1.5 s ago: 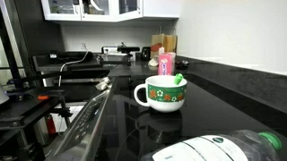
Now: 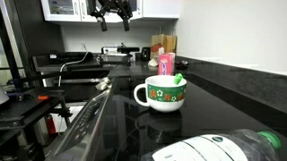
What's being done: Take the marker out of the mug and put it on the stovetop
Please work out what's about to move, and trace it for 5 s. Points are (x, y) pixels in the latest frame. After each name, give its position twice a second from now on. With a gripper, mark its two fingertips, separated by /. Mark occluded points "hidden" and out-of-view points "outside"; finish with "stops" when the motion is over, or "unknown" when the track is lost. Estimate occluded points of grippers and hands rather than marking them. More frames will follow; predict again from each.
green and white marker: (170, 89) (170, 89) (170, 89) (170, 89) (170, 89) (171, 89) (172, 89) (168, 75) (161, 58) (156, 57) (153, 64)
gripper: (107, 30)/(127, 30) (125, 49)/(141, 48) (140, 69)/(156, 67) (153, 81)/(170, 79) (156, 86)/(171, 85) (158, 90)/(173, 90) (168, 97)/(175, 97) (165, 88)/(171, 89) (158, 51)/(163, 52) (156, 51)/(158, 51) (151, 68)/(152, 67)

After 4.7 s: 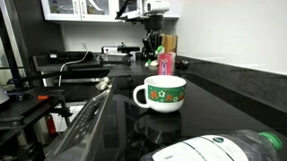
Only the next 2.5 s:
green and white marker: (154, 56) (152, 70) (150, 76) (149, 82) stops
gripper: (153, 60)/(155, 59) (150, 74)/(152, 72) (146, 81)/(148, 80) (146, 82)/(150, 81) (151, 77)/(160, 73) (156, 71)/(164, 67)

